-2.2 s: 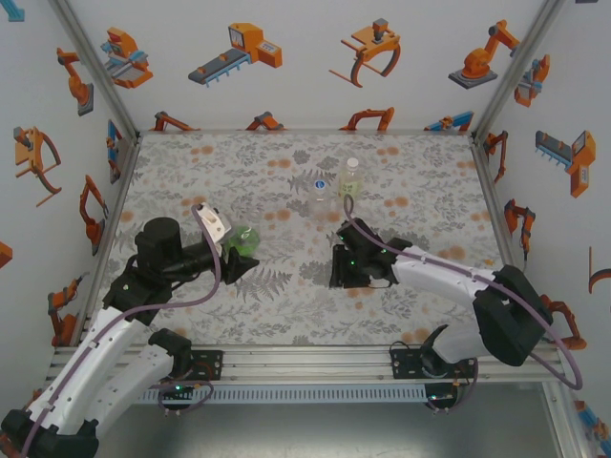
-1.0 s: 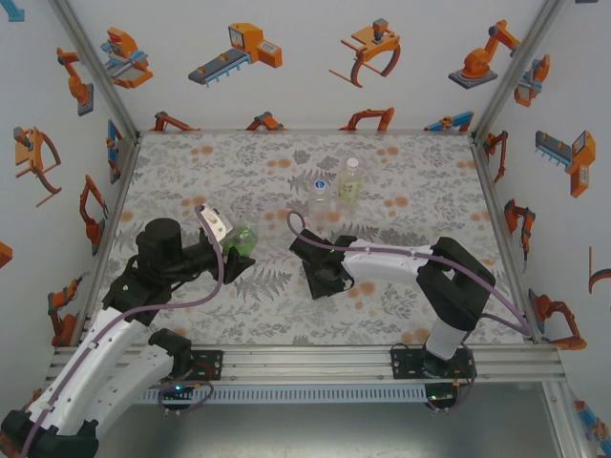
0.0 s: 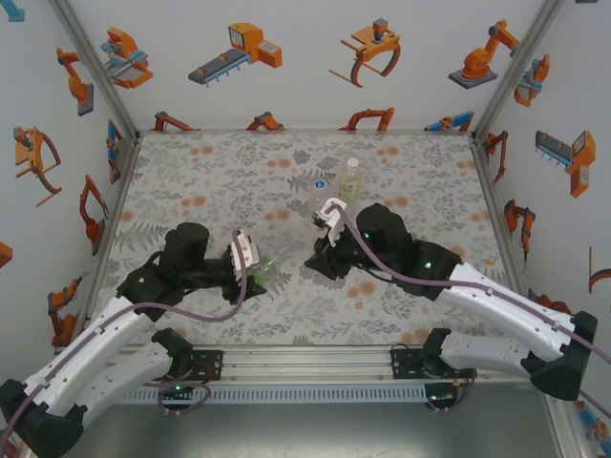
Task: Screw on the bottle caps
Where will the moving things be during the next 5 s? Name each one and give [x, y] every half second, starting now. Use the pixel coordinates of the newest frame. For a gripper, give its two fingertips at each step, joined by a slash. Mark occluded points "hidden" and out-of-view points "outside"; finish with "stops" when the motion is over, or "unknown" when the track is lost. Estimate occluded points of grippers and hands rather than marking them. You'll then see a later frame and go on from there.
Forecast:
clear bottle with green label: [262, 270] [267, 282] [267, 285] [266, 288] [266, 291] [266, 294] [260, 289] [257, 283] [263, 284] stops
translucent white bottle cap: [306, 266] [297, 272] [292, 276] [288, 279] [286, 283] [284, 287] [277, 281] [272, 270] [280, 273] stops
robot's left gripper: [268, 262]/[272, 283] [272, 278]/[273, 300] [270, 280]/[271, 302] [270, 282]/[271, 303] [269, 284]/[269, 306] [268, 289]/[268, 311] [262, 281]/[264, 302] [261, 277]/[264, 298] [268, 276]/[270, 298] stops
robot's right gripper: [301, 250]/[307, 239] [290, 271]/[290, 256] [283, 280]/[283, 265] [281, 279]/[281, 265] [281, 283]/[280, 268] [277, 289]/[275, 274] [275, 261]/[281, 256] [279, 249]/[289, 256] [293, 232]/[308, 226] [288, 277]/[286, 251] [285, 286]/[280, 263]

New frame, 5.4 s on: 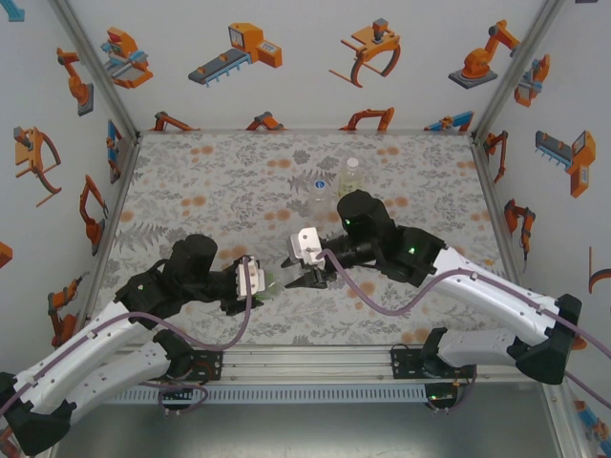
robot's right gripper: [280, 284]/[275, 265] [277, 276]/[276, 262] [282, 249]/[289, 252] [285, 238]/[298, 238] [283, 260]/[289, 237] [280, 282]/[277, 261] [279, 286]/[276, 267] [275, 274]/[277, 261] [283, 249]/[291, 251] [287, 239]/[300, 236] [283, 278]/[283, 252]

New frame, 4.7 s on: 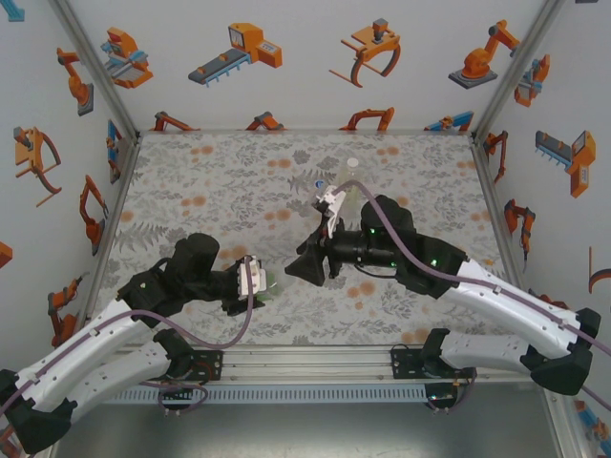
clear bottle with green label: [266, 285] [268, 286] [268, 286] [268, 287] [264, 286] [272, 278] [321, 250] [340, 226] [342, 221] stops
translucent white bottle cap: [284, 277] [285, 279] [285, 279] [285, 279] [279, 277] [289, 268] [332, 238] [344, 211] [345, 204] stops
robot's left gripper: [272, 279]/[273, 301] [273, 280]/[273, 302] [273, 280]/[273, 302] [271, 281]/[272, 303] [268, 280]/[269, 302] [267, 271]/[271, 304] [266, 264]/[271, 305] [266, 264]/[271, 304] [266, 263]/[271, 303] [266, 263]/[271, 302] [262, 254]/[273, 291]
robot's right gripper: [284, 251]/[293, 235] [282, 284]/[279, 261] [280, 286]/[277, 267] [277, 277]/[277, 263] [280, 258]/[288, 257] [289, 248]/[297, 252] [339, 217]/[350, 220] [337, 190]/[349, 190] [337, 187]/[348, 186] [334, 183]/[349, 182] [348, 175]/[368, 174]

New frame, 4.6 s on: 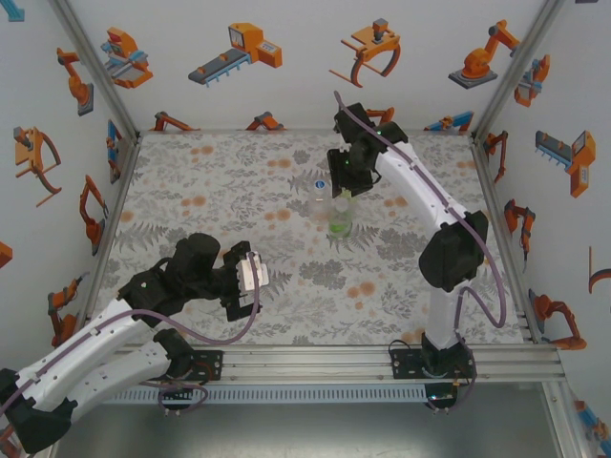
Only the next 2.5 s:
robot's left gripper: [266, 263]/[271, 302] [260, 246]/[274, 282] [206, 223]/[237, 239] [189, 223]/[221, 230] [186, 218]/[217, 221] [178, 214]/[208, 212]
robot's right gripper: [334, 179]/[349, 179] [359, 176]/[383, 175] [405, 220]/[440, 221] [410, 227]/[443, 230] [415, 216]/[446, 220] [416, 214]/[448, 219]

